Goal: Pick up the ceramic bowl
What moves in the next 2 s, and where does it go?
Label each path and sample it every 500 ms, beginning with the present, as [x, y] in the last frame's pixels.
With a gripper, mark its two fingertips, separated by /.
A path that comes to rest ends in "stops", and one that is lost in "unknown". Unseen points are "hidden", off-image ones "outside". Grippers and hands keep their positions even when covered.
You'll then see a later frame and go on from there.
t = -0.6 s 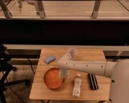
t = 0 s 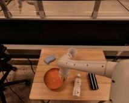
orange ceramic bowl: [54, 79] [55, 77] [56, 76] [57, 74] [58, 73]
robot gripper: [62, 82]/[66, 82] [63, 77]/[65, 77] [64, 75]/[66, 76] [65, 74]/[66, 74] [66, 72]/[67, 72]

